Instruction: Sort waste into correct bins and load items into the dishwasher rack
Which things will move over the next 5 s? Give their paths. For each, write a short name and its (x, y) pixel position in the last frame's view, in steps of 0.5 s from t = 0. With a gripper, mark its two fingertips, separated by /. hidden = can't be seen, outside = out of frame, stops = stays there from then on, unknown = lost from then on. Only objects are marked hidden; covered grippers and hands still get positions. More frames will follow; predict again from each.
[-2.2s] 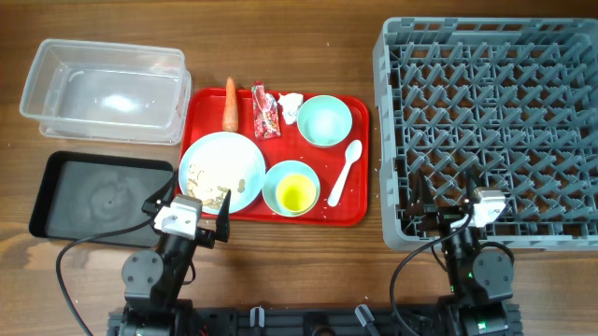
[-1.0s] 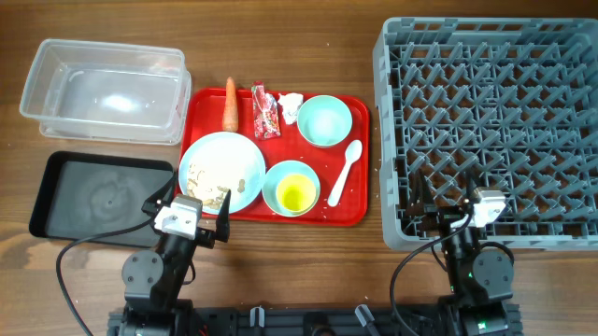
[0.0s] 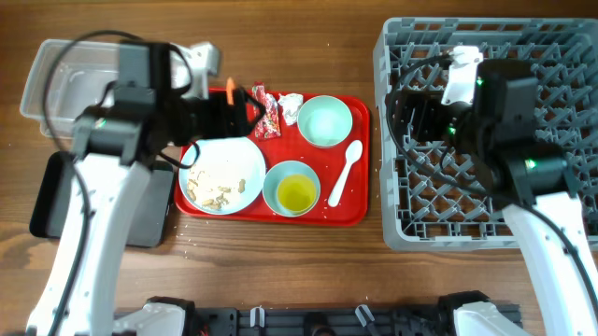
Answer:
yellow cup: (296, 193) (296, 193) (302, 187) (293, 133) (300, 96) (319, 93) (405, 138) (425, 183) (423, 192) stops
light blue bowl: (291, 189) (291, 189) (295, 190) (301, 191) stops
robot's left gripper: (228, 115)/(264, 111) (269, 172)/(291, 175) (273, 183)/(287, 185) (271, 160)/(271, 160) (282, 96)/(282, 96) (297, 106)/(299, 103) (236, 84)/(242, 63) (230, 89)/(244, 67) (149, 113)/(185, 81) (80, 140)/(119, 98) (79, 140)/(119, 98)
robot's right gripper: (388, 100)/(436, 98) (395, 107)/(442, 111) (395, 107)/(442, 111) (394, 106)/(440, 111) (333, 104)/(342, 79) (317, 118)/(316, 95) (414, 127)/(437, 134) (420, 174)/(457, 187) (354, 114)/(384, 116) (343, 128)/(359, 129) (382, 100)/(382, 100)

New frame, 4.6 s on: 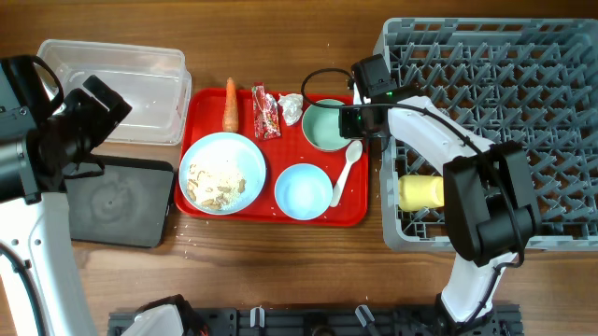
mint green bowl: (329, 125) hidden hidden (481, 67) (491, 68) (488, 67) (495, 66) (481, 73) (451, 84) stops
light blue bowl: (303, 191) (303, 191) (303, 191) (303, 191) (303, 191) (303, 191) (303, 191) (303, 191) (303, 191) (303, 191) (311, 170)
robot's right gripper: (346, 127)/(353, 128) (427, 81)/(428, 81) (506, 75)/(507, 75) (493, 64)/(494, 64) (530, 69)/(530, 69) (512, 77)/(514, 77) (519, 50)/(520, 50) (491, 67)/(492, 67) (364, 98)/(391, 82) (323, 182)/(344, 175) (336, 169)/(337, 169)

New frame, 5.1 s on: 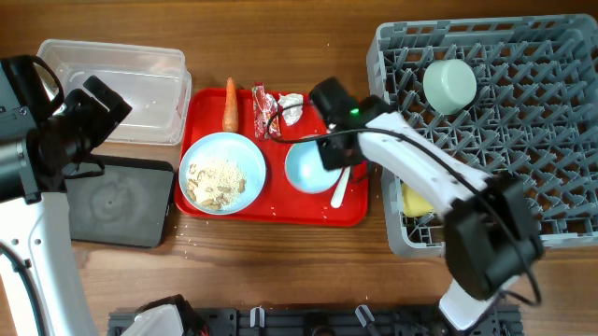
light blue bowl: (313, 165) (563, 45) (551, 71) (503, 85) stops
white plastic spoon: (347, 173) (347, 173) (347, 173) (347, 173) (347, 173) (346, 171) (347, 159) (365, 140) (384, 121) (392, 113) (392, 113)
robot's right gripper: (343, 154)/(343, 153) (572, 57)/(572, 57) (564, 69)/(565, 69) (476, 62)/(512, 52) (344, 147)/(370, 143) (336, 184)/(355, 186) (347, 154)/(348, 154) (407, 106)/(416, 106) (391, 87)/(419, 81) (398, 135)/(454, 106) (394, 166)/(448, 134)

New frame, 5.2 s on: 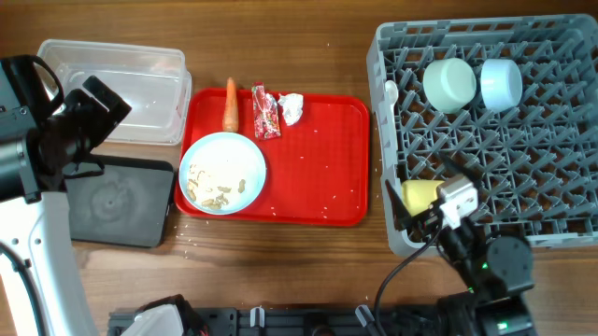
crumpled white napkin: (291, 107) (291, 107) (291, 107) (288, 111) (282, 119) hidden hidden hidden (145, 121) stops
red snack wrapper: (265, 111) (265, 111) (265, 111) (263, 113) (257, 116) (259, 116) (260, 117) (261, 117) (261, 117) (264, 119) (235, 117)
robot's left gripper: (79, 141)/(118, 99) (79, 141)/(118, 99) (140, 101)/(177, 70) (280, 105)/(306, 101) (219, 111)/(219, 111) (123, 184)/(123, 184) (127, 120)/(127, 120) (130, 94)/(147, 82) (239, 99)/(265, 95) (254, 112)/(270, 109) (233, 82)/(233, 82)
robot's right gripper: (387, 181)/(437, 154) (381, 192)/(428, 168) stops

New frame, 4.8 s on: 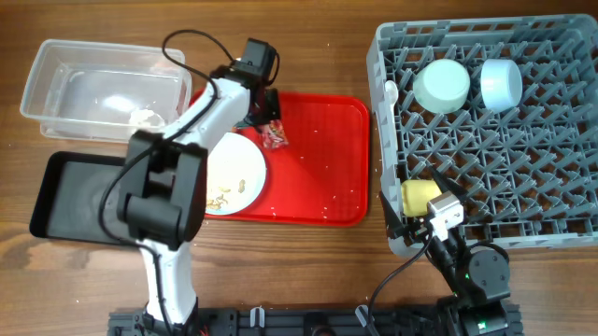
red snack wrapper: (268, 122) (169, 105) (149, 102) stops
orange carrot: (230, 105) (230, 105) (230, 105) (229, 105) (189, 141) (140, 186) (134, 182) (136, 175) (134, 175) (133, 175) hidden
light blue plate: (222, 173) (222, 173) (222, 173) (222, 173) (222, 173) (222, 173) (222, 173) (223, 172) (204, 171) (173, 169) (139, 173)
rice and peanut scraps: (216, 184) (216, 184) (216, 184) (216, 184) (216, 184) (216, 184) (216, 184) (217, 183) (199, 183) (169, 184) (140, 203)
robot's left gripper: (263, 116)/(263, 116) (122, 78)/(130, 71) (199, 78)/(227, 70) (223, 113)/(234, 112) (151, 108)/(161, 103) (111, 206)/(121, 193) (209, 142)/(236, 132) (260, 166)/(273, 167) (256, 164)/(256, 164) (213, 155)/(213, 155) (166, 148)/(166, 147)

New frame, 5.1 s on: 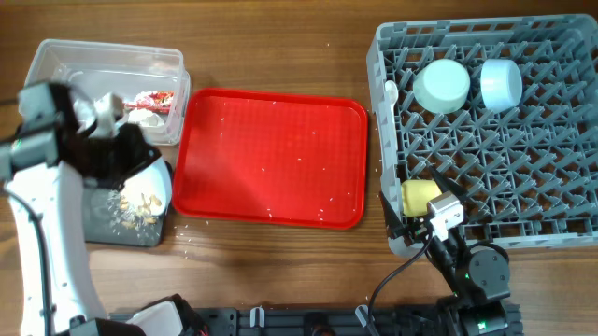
light blue plate: (132, 174) (118, 173) (126, 168) (187, 129) (350, 47) (385, 81) (402, 83) (415, 118) (418, 126) stops
rice and peanut scraps: (134, 206) (128, 218) (124, 215) (120, 210) stops
robot's left gripper: (160, 153)/(160, 153) (136, 159)/(136, 159) (135, 157)/(135, 157) (186, 118)/(186, 118) (357, 36)/(357, 36) (391, 53)/(391, 53) (393, 61)/(395, 58) (282, 94)/(315, 70) (181, 142)/(233, 127) (139, 169)/(193, 165) (160, 178)/(208, 177)

